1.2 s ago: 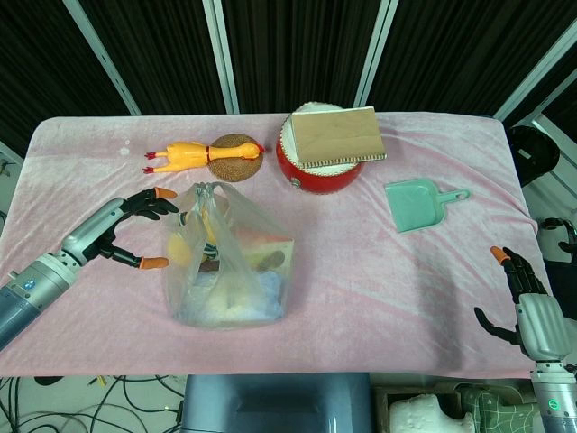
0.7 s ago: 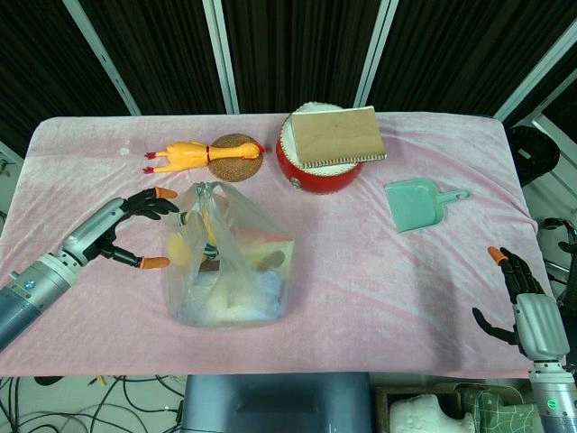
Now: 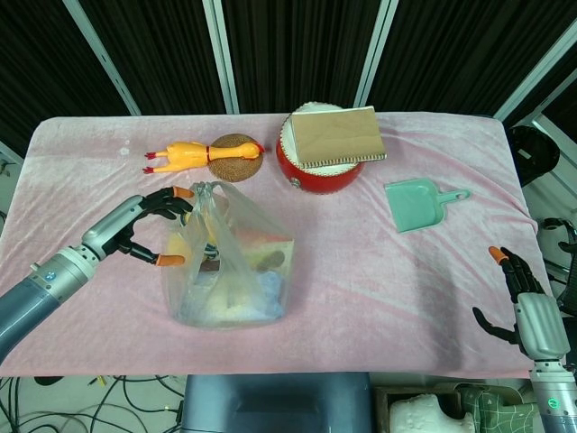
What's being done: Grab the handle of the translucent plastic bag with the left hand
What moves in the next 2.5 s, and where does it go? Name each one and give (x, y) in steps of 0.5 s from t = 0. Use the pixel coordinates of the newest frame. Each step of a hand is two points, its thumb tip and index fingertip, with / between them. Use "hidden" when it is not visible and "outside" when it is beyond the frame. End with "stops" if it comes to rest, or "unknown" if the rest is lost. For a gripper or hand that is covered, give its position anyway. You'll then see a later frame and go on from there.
translucent plastic bag with items: (229, 260) (230, 260) (232, 260) (238, 257) (246, 251) (253, 237)
left robot hand: (184, 260)/(193, 194) (217, 263)/(229, 199) (250, 265)/(264, 202) (271, 256)/(278, 204) (279, 237)/(271, 207) (275, 212)/(240, 206)

